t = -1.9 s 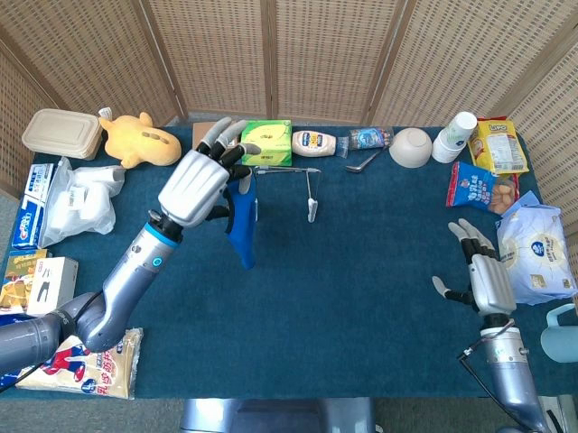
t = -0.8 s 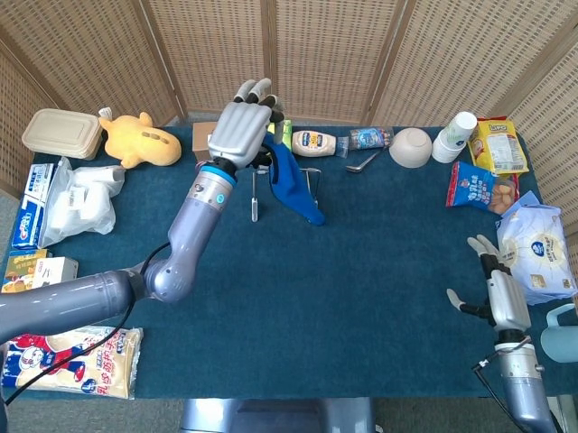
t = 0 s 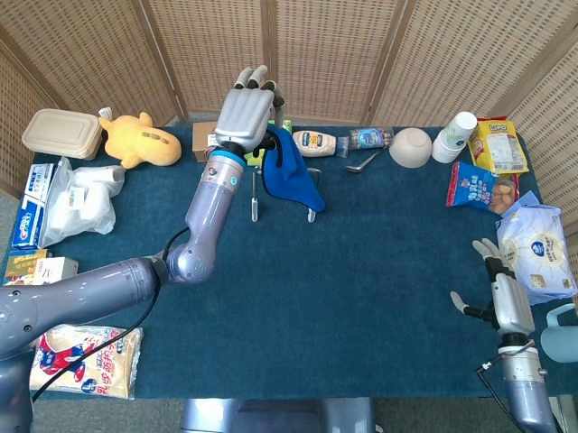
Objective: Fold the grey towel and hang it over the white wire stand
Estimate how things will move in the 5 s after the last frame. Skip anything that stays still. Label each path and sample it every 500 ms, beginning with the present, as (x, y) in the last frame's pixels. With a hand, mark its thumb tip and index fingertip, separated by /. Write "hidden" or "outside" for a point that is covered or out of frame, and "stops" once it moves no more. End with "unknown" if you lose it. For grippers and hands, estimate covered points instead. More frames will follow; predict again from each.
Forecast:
blue towel: (289, 171) (280, 170) (267, 177) (275, 168) (280, 167) (282, 169) (283, 168) (283, 175) (283, 178) (283, 180) (284, 183)
left robot hand: (279, 138)/(279, 126) (268, 140)/(268, 127) (249, 147)/(249, 134) (266, 135)/(266, 123) (276, 132)/(278, 118) (280, 133)/(282, 120) (281, 132)/(283, 118) (282, 138)/(288, 94) (279, 145)/(289, 85) (276, 154)/(287, 94) (280, 161)/(294, 100)
right robot hand: (452, 292)/(473, 242) (451, 292)/(471, 242) (448, 292)/(469, 242) (454, 295)/(476, 245) (458, 296)/(480, 246) (462, 297)/(486, 247) (462, 295)/(487, 246) (463, 295)/(487, 245) (464, 297)/(489, 246) stops

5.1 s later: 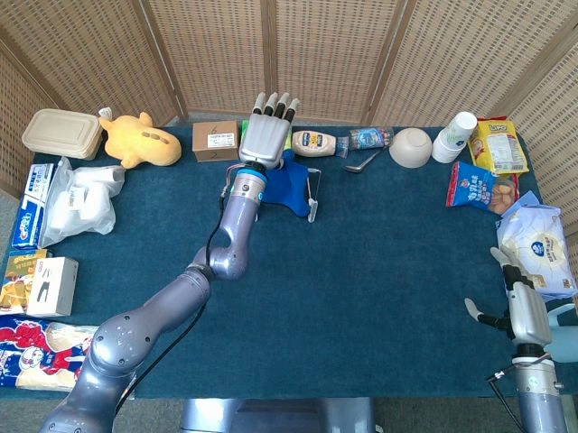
left robot hand: (282, 162)/(296, 100) (293, 163)/(307, 100) (306, 166)/(323, 103) (307, 169)/(325, 104) (299, 171)/(311, 106) (277, 168)/(286, 104) (293, 169)/(303, 107) (301, 170)/(312, 108) (290, 170)/(299, 108) (274, 169)/(279, 106) (265, 167)/(269, 102)
right robot hand: (467, 300)/(491, 249) (471, 300)/(498, 250) (474, 301)/(501, 252) (473, 301)/(501, 252) (469, 301)/(495, 250) (469, 302)/(495, 250) (476, 303)/(503, 253) (477, 304)/(505, 254) (476, 304)/(504, 254) (473, 304)/(500, 252) (471, 301)/(496, 248)

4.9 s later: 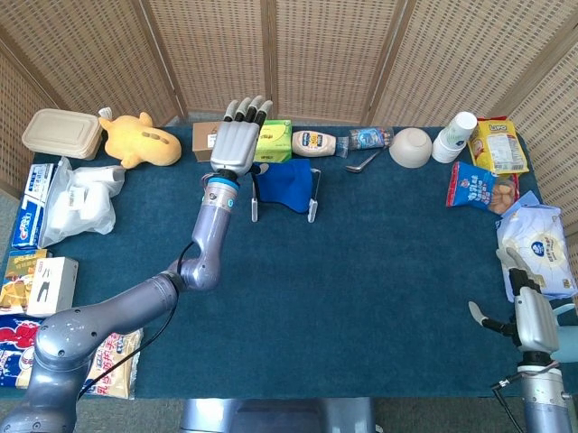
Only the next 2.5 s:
left robot hand: (266, 166)/(270, 102) (262, 170)/(263, 103) (198, 219)/(189, 158) (130, 272)/(122, 216) (79, 318)/(62, 265) (71, 334)/(51, 283)
right robot hand: (471, 303)/(497, 251) (471, 290)/(494, 237) (453, 274)/(466, 221) (435, 265)/(440, 216) (437, 278)/(443, 230) (447, 288)/(454, 239)

